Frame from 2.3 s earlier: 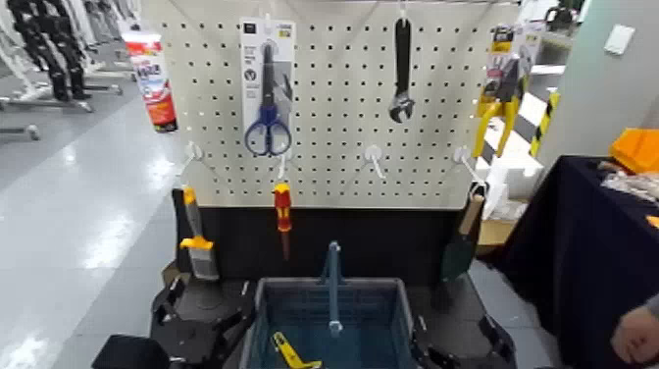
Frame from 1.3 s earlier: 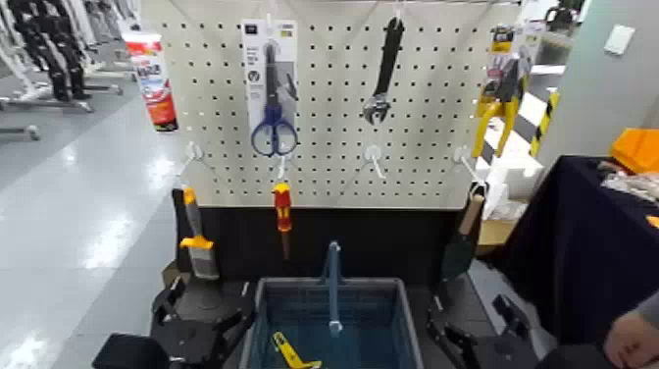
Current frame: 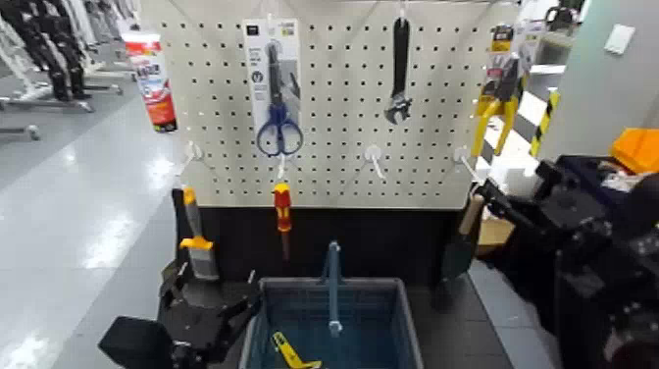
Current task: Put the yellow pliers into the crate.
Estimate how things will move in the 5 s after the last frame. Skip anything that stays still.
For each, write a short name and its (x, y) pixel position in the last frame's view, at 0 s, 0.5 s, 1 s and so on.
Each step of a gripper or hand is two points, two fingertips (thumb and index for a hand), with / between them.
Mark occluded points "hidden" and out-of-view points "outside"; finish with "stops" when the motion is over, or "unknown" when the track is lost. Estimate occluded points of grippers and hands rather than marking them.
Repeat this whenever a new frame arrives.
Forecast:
yellow pliers on packaging card: (504, 91) (504, 91) (504, 91) (504, 91) (505, 90) (510, 85) (513, 80) (522, 69) (538, 53) (547, 68) (534, 113)
left gripper: (186, 264)/(253, 272) (189, 263)/(255, 271) (191, 261)/(256, 270) (192, 260)/(257, 269) (194, 260)/(259, 268) (196, 260)/(261, 267) (198, 260)/(262, 267) (199, 260)/(263, 268) (201, 261)/(264, 269) (203, 258)/(267, 268) (205, 256)/(269, 267)
right gripper: (477, 184)/(540, 165) (487, 150)/(542, 127) (498, 118)/(542, 91) (494, 100)/(531, 80) (488, 87)/(520, 74) (491, 78)/(512, 69) (492, 72)/(505, 65) (500, 60)/(513, 54) (516, 43)/(528, 36) (524, 60)/(536, 54) (511, 107)/(523, 100)

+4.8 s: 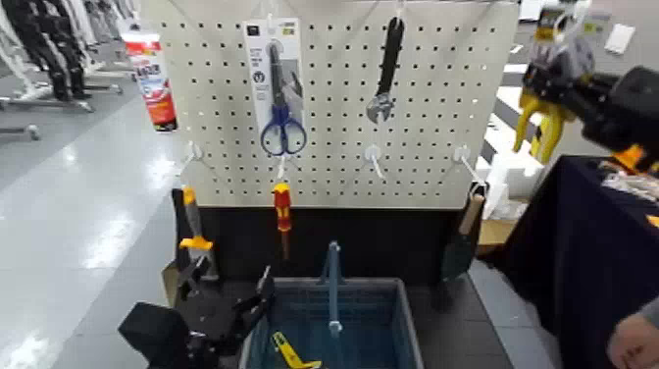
yellow pliers on packaging card: (551, 81) (507, 157) (453, 211) (415, 245) (398, 263) (387, 279) (379, 295) (373, 309) (368, 325) (361, 338) (354, 351)
left gripper: (205, 257)/(269, 267) (205, 256)/(270, 267) (206, 256)/(271, 267) (205, 255)/(270, 267) (204, 254)/(269, 266) (206, 253)/(271, 265) (206, 252)/(271, 264) (203, 252)/(269, 263) (200, 254)/(267, 265) (194, 260)/(261, 268) (188, 265)/(256, 272)
right gripper: (527, 76)/(540, 69) (484, 149)/(496, 143) (432, 201)/(443, 194) (396, 236)/(407, 229) (380, 254)/(391, 248) (370, 270)/(381, 264) (362, 286)/(373, 279) (357, 299)/(371, 290) (359, 305)/(385, 288) (384, 303)/(425, 293) (409, 301)/(465, 297)
human hand: (609, 348)/(622, 367) (608, 348)/(620, 366) outside outside (610, 334)/(624, 357) outside outside outside outside outside outside

